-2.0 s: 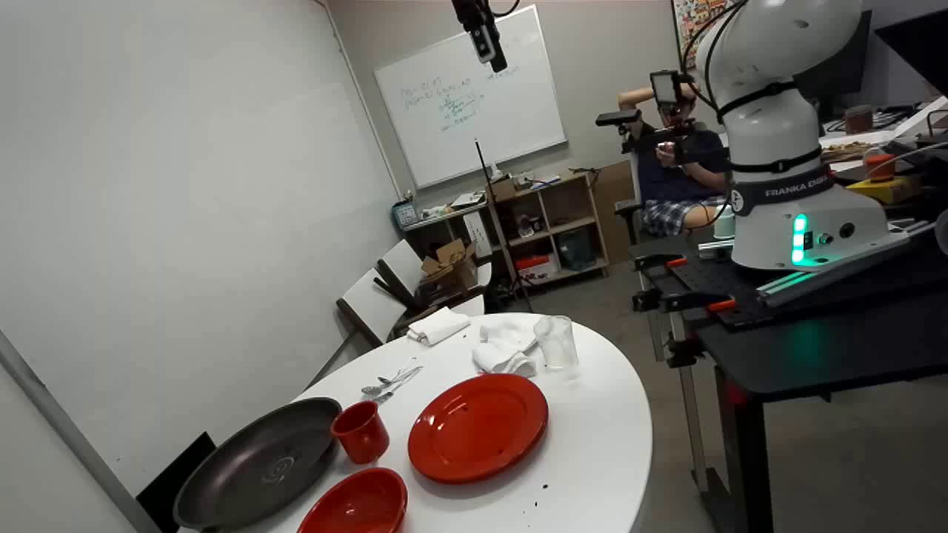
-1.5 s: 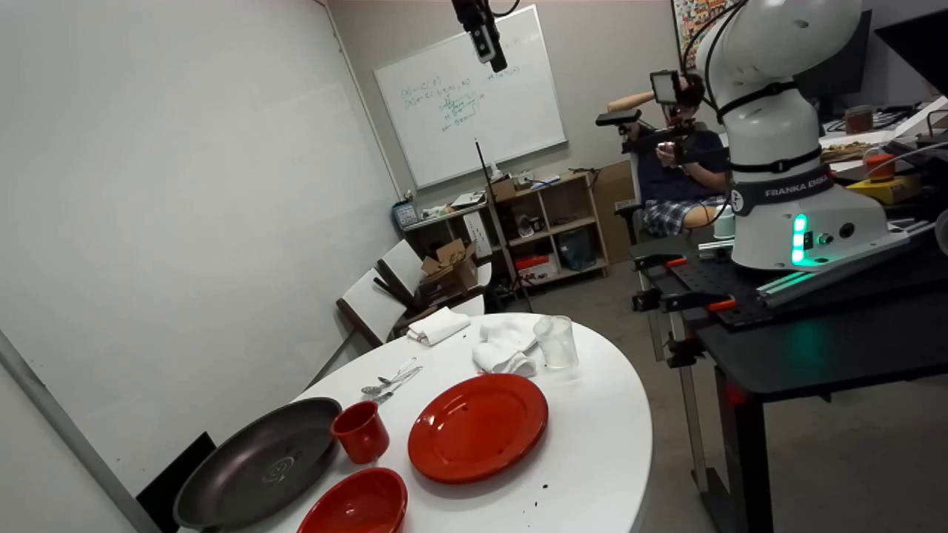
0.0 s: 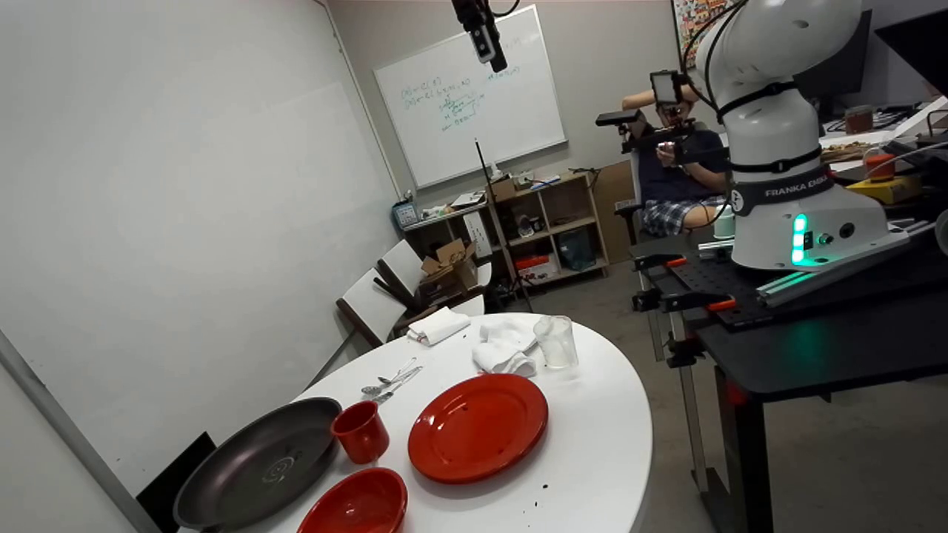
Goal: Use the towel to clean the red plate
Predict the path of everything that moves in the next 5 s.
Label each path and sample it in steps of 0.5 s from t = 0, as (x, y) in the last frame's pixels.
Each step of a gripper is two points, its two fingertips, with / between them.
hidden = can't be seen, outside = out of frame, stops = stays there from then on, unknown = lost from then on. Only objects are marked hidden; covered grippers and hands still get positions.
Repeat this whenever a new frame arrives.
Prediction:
gripper: (499, 71)/(487, 64) (500, 78)/(489, 71) (493, 133)/(478, 135) (472, 191)/(446, 201) (476, 231)/(446, 249) (490, 251)/(460, 272) (507, 268)/(478, 291) (517, 284)/(488, 308) (512, 295)/(480, 316) stops

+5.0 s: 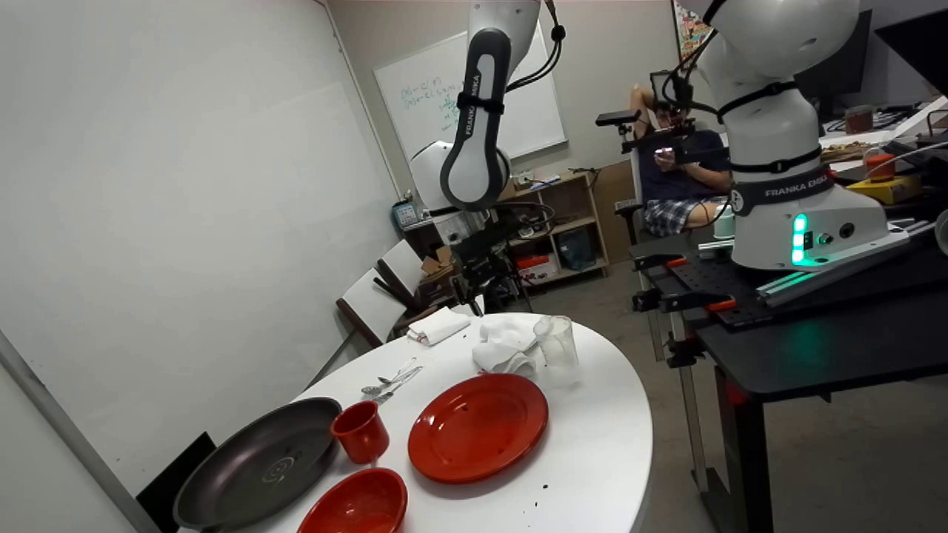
white towel with red stripes: (505, 349) (505, 349) (505, 349) (505, 350) (505, 351) (505, 352) (502, 354) (496, 355) (490, 356) (483, 356) (473, 356)
gripper: (513, 295)/(480, 316) (516, 300)/(483, 320) (516, 326)/(480, 341) (513, 342)/(477, 354) (514, 354)/(480, 368) (514, 359)/(482, 375) (499, 365)/(485, 373) (496, 367)/(489, 371) (486, 368)/(479, 373) (472, 366)/(465, 371) (459, 355)/(451, 359)

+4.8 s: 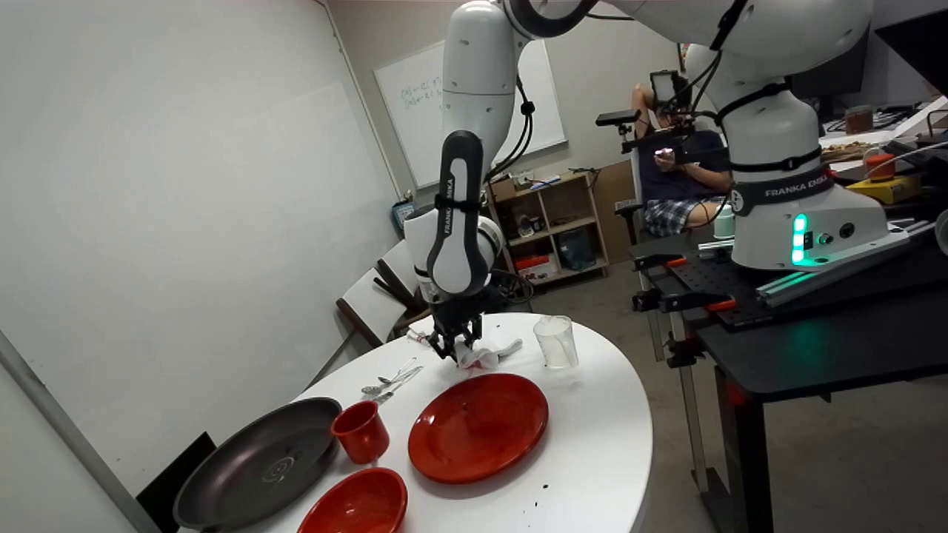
white towel with red stripes: (478, 355) (466, 357) (462, 352) (493, 362) (512, 385) (515, 406) (505, 412) (488, 416) (475, 408) (462, 399) (465, 402)
gripper: (465, 360)/(458, 364) (452, 353)/(445, 357) (464, 349)/(457, 354) (497, 360)/(492, 365) (522, 387)/(518, 393) (527, 413)/(524, 420) (520, 425)/(517, 432) (500, 441)/(500, 442) (468, 439)/(467, 439) (456, 421)/(455, 422) (469, 418)/(468, 418)

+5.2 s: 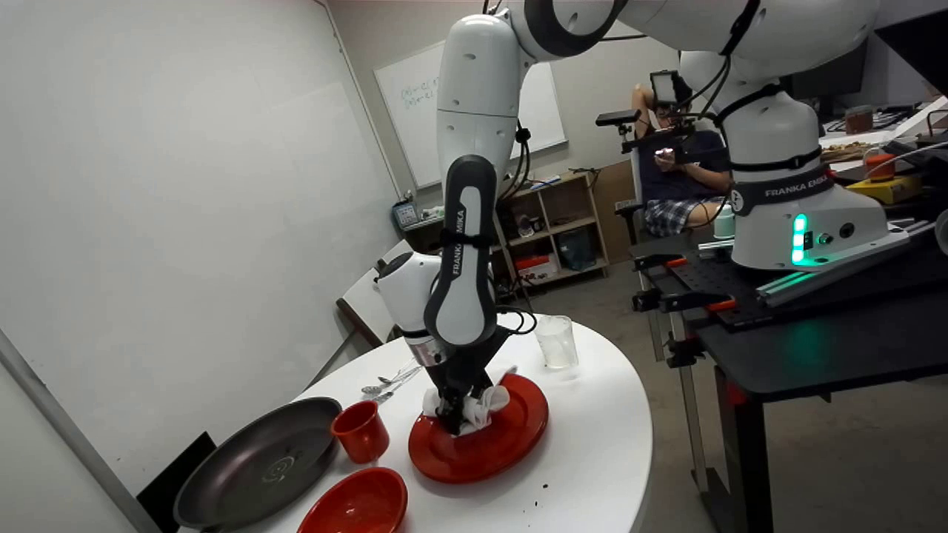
white towel with red stripes: (468, 404) (487, 418) (484, 420) (476, 427) (463, 427) (454, 418) (462, 403) (478, 394) (495, 398) (499, 407) (492, 416)
gripper: (477, 423)/(476, 424) (508, 439)/(507, 440) (503, 444)/(502, 445) (491, 461)/(490, 462) (466, 461)/(465, 462) (445, 443)/(445, 444) (454, 421)/(453, 421) (477, 416)/(477, 416) (514, 409)/(514, 409) (525, 426)/(525, 427) (514, 438)/(513, 439)

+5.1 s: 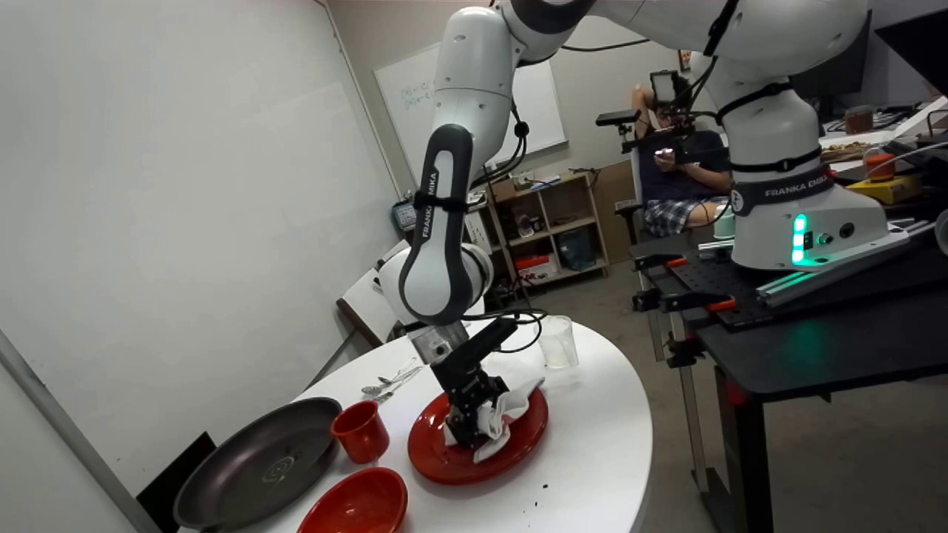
white towel with red stripes: (490, 419) (475, 429) (461, 429) (452, 421) (464, 415) (480, 409) (497, 403) (491, 392) (482, 380) (476, 365) (476, 350)
gripper: (501, 444)/(501, 445) (475, 460)/(475, 460) (456, 458)/(455, 459) (445, 445)/(444, 445) (460, 428)/(460, 428) (478, 423)/(478, 424) (513, 419)/(512, 420) (512, 418)/(512, 418) (487, 407)/(487, 408) (458, 371)/(458, 371) (454, 348)/(454, 348)

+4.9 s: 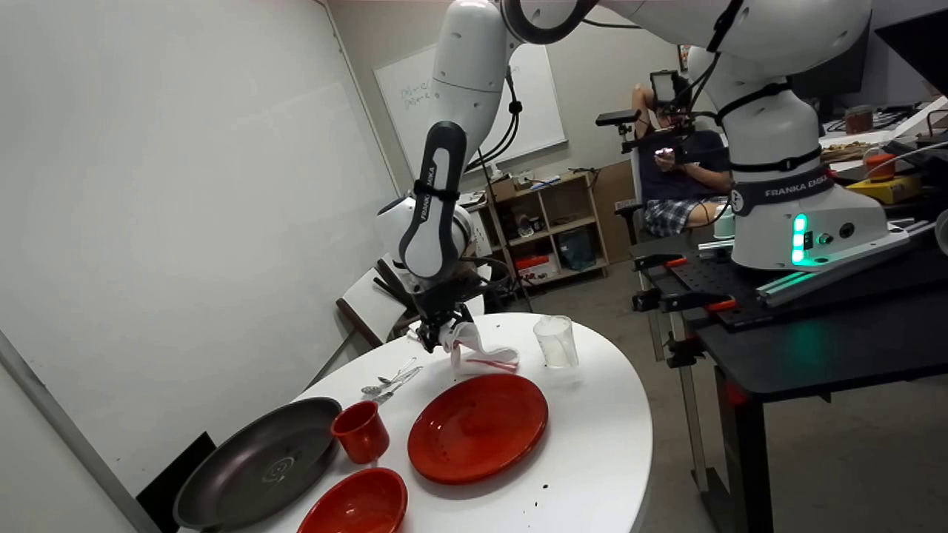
gripper: (454, 350)/(453, 350) (464, 343)/(463, 343) (479, 351)/(479, 352) (484, 353)/(480, 357) (486, 344)/(467, 359) (481, 327)/(456, 347) (476, 298)/(455, 319) (481, 275)/(469, 295) (511, 266)/(505, 281) (542, 269)/(538, 284) (542, 269)/(538, 284)

